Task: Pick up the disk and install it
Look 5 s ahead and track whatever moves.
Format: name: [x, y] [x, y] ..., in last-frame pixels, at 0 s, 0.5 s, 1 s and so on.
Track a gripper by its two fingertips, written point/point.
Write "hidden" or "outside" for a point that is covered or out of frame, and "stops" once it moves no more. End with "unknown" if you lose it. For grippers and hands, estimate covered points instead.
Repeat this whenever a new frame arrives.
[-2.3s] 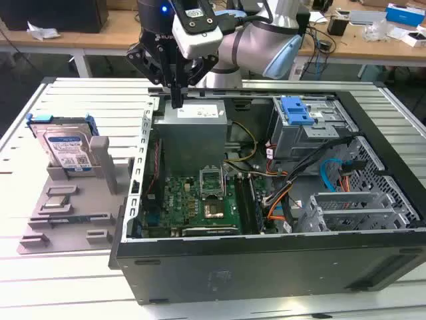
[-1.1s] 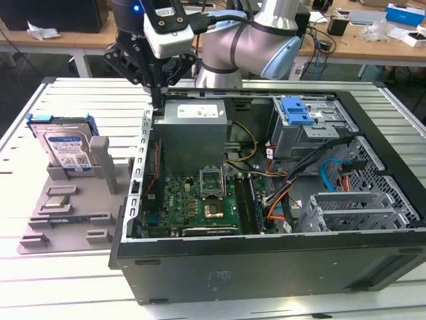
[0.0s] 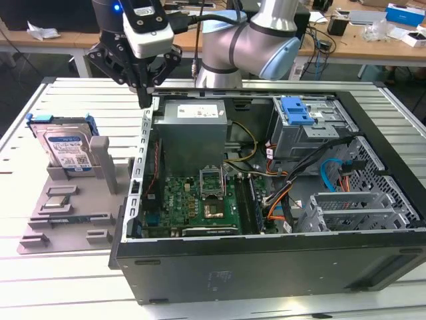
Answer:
gripper: [147, 106]/[146, 106] [141, 106]/[140, 106] [134, 106]/[134, 106] [125, 106]/[125, 106] [117, 106]/[117, 106] [112, 106]/[111, 106] [103, 106]/[102, 106] [93, 106]/[93, 106] [84, 106]/[84, 106] [76, 106]/[76, 106] [67, 106]/[66, 106]

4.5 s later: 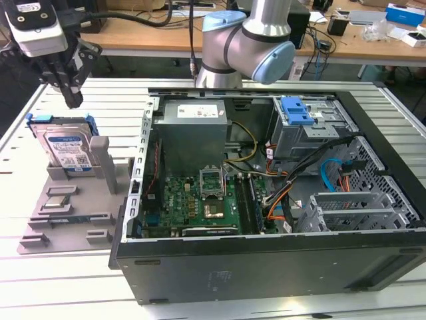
gripper: [76, 106]/[76, 106] [67, 106]/[66, 106] [60, 106]/[60, 106] [52, 106]/[52, 106] [42, 106]/[42, 106] [29, 106]/[29, 106] [24, 106]/[24, 106] stops

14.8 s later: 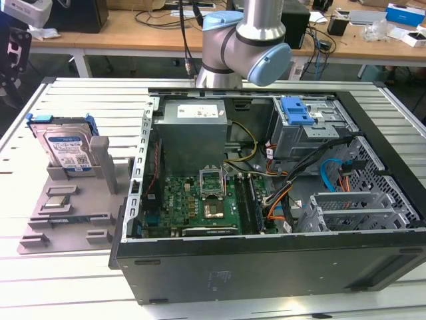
gripper: [17, 106]/[17, 106] [16, 106]/[16, 106] [16, 106]/[16, 106] [16, 106]/[15, 107] [15, 106]/[15, 107] [15, 107]/[15, 107] [15, 107]/[15, 107] [14, 107]/[14, 107] [14, 107]/[14, 107] [16, 104]/[12, 111] [18, 99]/[9, 115]

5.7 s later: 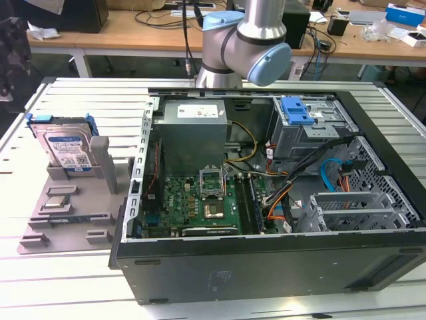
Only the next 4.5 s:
gripper: [30, 95]/[20, 112] [39, 92]/[30, 109] [44, 93]/[36, 110] [49, 97]/[41, 114] [51, 100]/[43, 116] [52, 102]/[45, 119] [55, 106]/[47, 123] [58, 112]/[51, 129] [60, 112]/[55, 128] [55, 115]/[50, 131]

